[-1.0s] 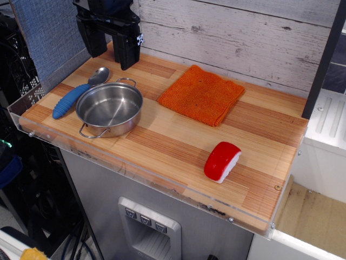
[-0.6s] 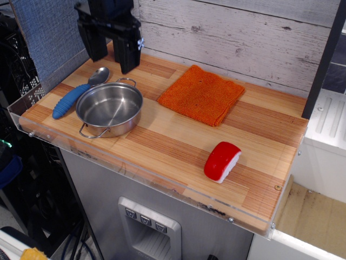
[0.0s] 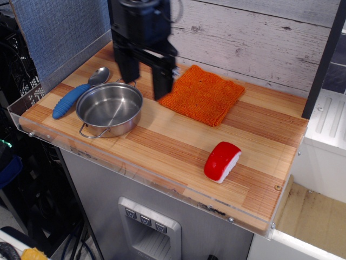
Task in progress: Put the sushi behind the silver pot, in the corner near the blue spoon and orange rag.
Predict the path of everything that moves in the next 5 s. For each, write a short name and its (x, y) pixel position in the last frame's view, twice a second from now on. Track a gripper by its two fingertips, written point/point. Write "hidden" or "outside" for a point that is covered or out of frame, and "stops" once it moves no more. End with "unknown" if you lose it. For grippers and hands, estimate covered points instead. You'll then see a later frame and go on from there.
red and white sushi: (222, 162) (222, 162) (224, 164) (228, 161) (232, 155) (186, 105) (140, 55) (129, 57) (118, 60) (123, 65) (127, 69)
black robot gripper: (130, 81)/(161, 97) (180, 117)/(213, 139) (204, 152)/(239, 174) (212, 160)/(243, 181) (218, 156)/(241, 173) (173, 109)/(195, 121) (129, 62)/(150, 69) (118, 64)/(139, 70) (108, 66)/(128, 71) (113, 71)/(132, 76) (115, 75)/(139, 83)

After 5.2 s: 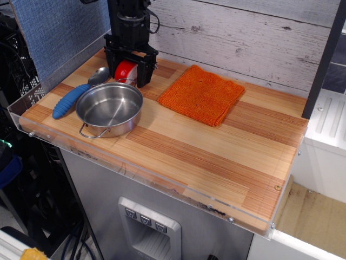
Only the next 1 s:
black robot gripper: (115, 77)/(142, 86) (115, 48)/(144, 58) (119, 45)/(149, 54)

